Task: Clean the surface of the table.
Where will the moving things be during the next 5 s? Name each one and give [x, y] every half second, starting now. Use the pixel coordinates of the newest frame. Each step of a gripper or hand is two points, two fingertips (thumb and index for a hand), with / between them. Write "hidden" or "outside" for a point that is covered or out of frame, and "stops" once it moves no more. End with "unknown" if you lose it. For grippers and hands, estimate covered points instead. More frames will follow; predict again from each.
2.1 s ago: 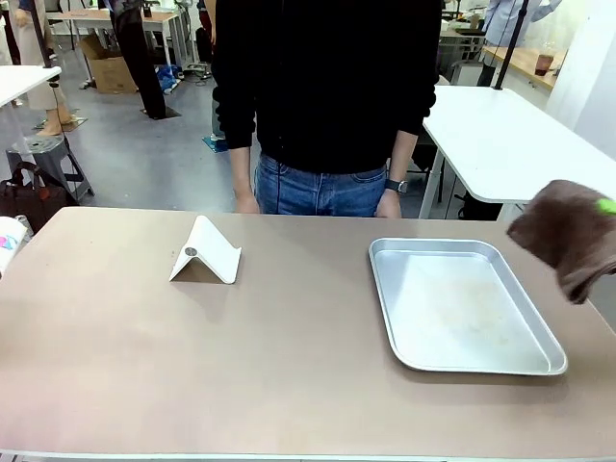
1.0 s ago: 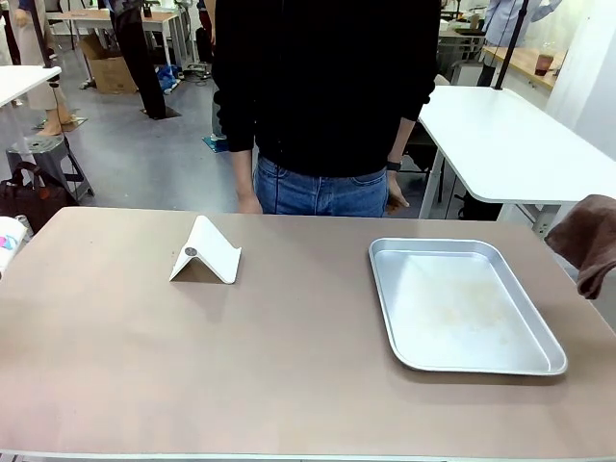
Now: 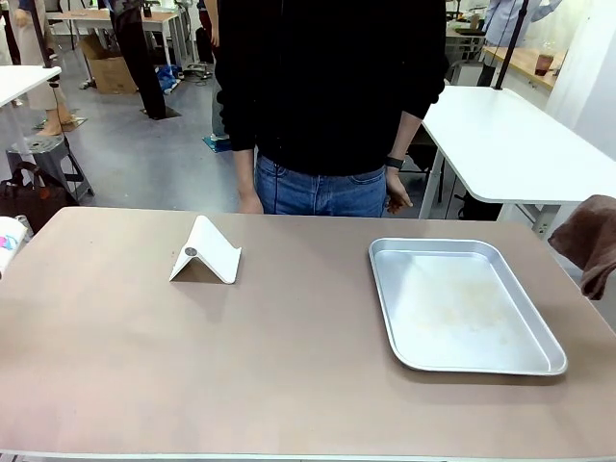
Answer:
lint roller with black handle: [8, 243] [8, 243] [29, 234] [64, 225] [134, 216] [145, 218] [171, 221] [197, 223] [201, 232] [205, 238] [207, 240]
brown cloth: [598, 241] [598, 241] [531, 228] [458, 219] [378, 226] [366, 238] [333, 247] [299, 256] [307, 279] [315, 285] [319, 287]
hand on the right: [412, 206]/[396, 213] [409, 220]/[398, 224] [389, 223]/[389, 232] [373, 225]/[381, 238] stops
robot's left gripper: outside outside outside outside [99, 208]/[99, 218] [98, 210]/[98, 220] [139, 194]/[137, 203] [169, 209]/[165, 217] [174, 217]/[170, 224] [179, 221]/[174, 228] [184, 227]/[178, 233]
robot's right gripper: outside outside [578, 211]/[581, 208] [467, 194]/[468, 190] [374, 211]/[375, 208] [376, 217]/[376, 214] [336, 211]/[336, 208] [294, 238]/[293, 236] [308, 277]/[306, 275] [325, 272]/[323, 270] [335, 278]/[332, 277]

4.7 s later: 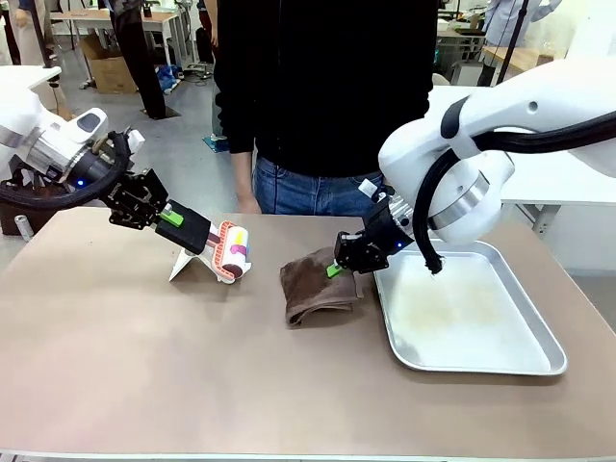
lint roller with black handle: [206, 241] [207, 239] [209, 235] [213, 228] [213, 238] stops
brown cloth: [319, 285] [320, 288] [321, 290] [323, 291] [325, 292] [325, 293] [325, 293] [325, 294] [325, 294] [326, 294] [332, 295]
robot's left gripper: [181, 225]/[176, 231] [185, 226]/[179, 232] [187, 216]/[180, 222] [193, 209]/[185, 215] [195, 219]/[188, 224] [195, 220]/[187, 225] [195, 221]/[187, 225] [195, 220]/[187, 225] [196, 218]/[188, 223] [200, 214]/[181, 225] [198, 199]/[165, 220]
robot's right gripper: [331, 276]/[329, 274] [335, 279]/[332, 277] [333, 282]/[330, 280] [336, 282]/[333, 281] [337, 283]/[334, 282] [337, 285]/[335, 283] [338, 285]/[335, 284] [337, 287]/[335, 286] [337, 287]/[335, 285] [348, 290]/[327, 279] [351, 288]/[323, 273]

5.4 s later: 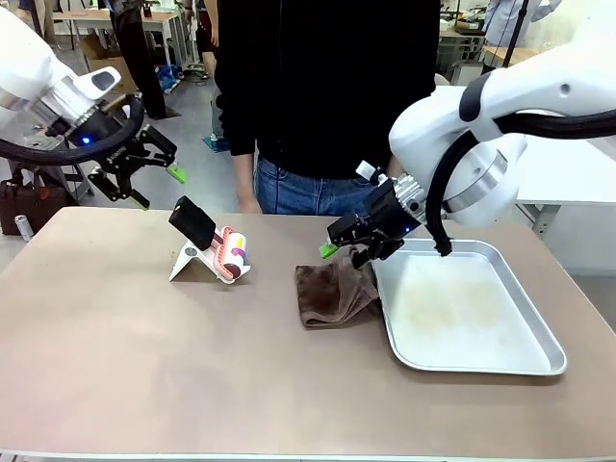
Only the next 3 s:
robot's left gripper: [184, 183]/[151, 207] [154, 175]/[127, 205] [31, 178]/[37, 229] outside outside/[10, 253] outside/[11, 248] outside/[12, 249]
robot's right gripper: [353, 264]/[322, 253] [360, 252]/[329, 240] [411, 237]/[401, 199] [488, 245]/[502, 193] [524, 256]/[544, 204] stops

